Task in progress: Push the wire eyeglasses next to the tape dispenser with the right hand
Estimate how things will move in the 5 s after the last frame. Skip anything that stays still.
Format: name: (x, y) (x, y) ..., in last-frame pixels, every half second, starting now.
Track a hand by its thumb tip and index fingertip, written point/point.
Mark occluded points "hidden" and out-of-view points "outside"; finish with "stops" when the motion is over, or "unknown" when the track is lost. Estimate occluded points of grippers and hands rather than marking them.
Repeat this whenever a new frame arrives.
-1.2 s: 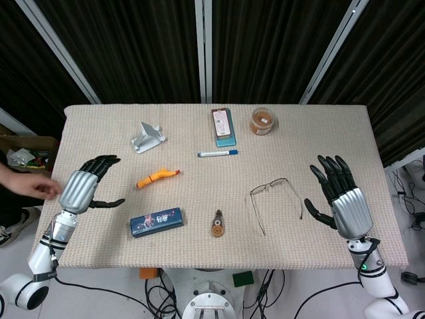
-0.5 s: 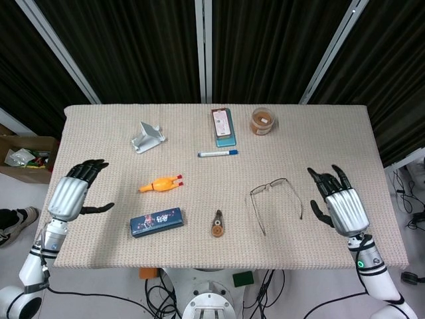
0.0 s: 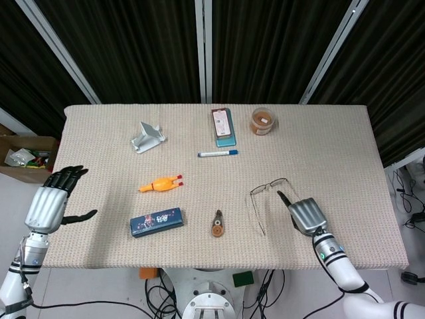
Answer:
wire eyeglasses: (274, 198) (273, 197) (265, 184) (261, 175) (262, 178) (263, 180) (261, 181) (252, 184) (246, 185) stops
left robot hand: (96, 211)/(88, 170) (94, 212)/(86, 171) (93, 211)/(84, 170) (90, 211)/(81, 170) (92, 213)/(84, 172) (94, 214)/(86, 173) (92, 212)/(83, 171) stops
right robot hand: (296, 227)/(278, 191) (286, 222)/(269, 188) (279, 214)/(263, 181) (281, 213)/(264, 179) (314, 209)/(301, 178) (333, 195)/(324, 170) (306, 185)/(294, 161) (286, 189)/(272, 166) (281, 188)/(266, 165) (279, 184)/(263, 160) (275, 184)/(258, 160)

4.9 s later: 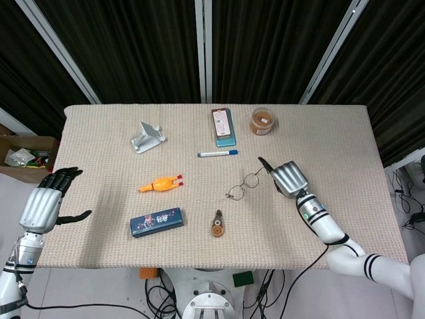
left robot hand: (91, 211)/(82, 171) (90, 212)/(80, 171) (88, 211)/(78, 171) (87, 211)/(77, 171) (89, 212)/(80, 171) (88, 212)/(78, 171) (86, 212)/(75, 171) (84, 212)/(73, 171) (84, 212)/(74, 171) stops
right robot hand: (276, 181)/(259, 158) (271, 192)/(253, 169) (264, 197)/(245, 174) (268, 187)/(251, 164) (258, 198)/(236, 173) (240, 222)/(215, 200) (226, 223)/(207, 203) (226, 220)/(212, 197) (234, 211)/(221, 187) (244, 205)/(232, 180) (254, 204)/(241, 179)

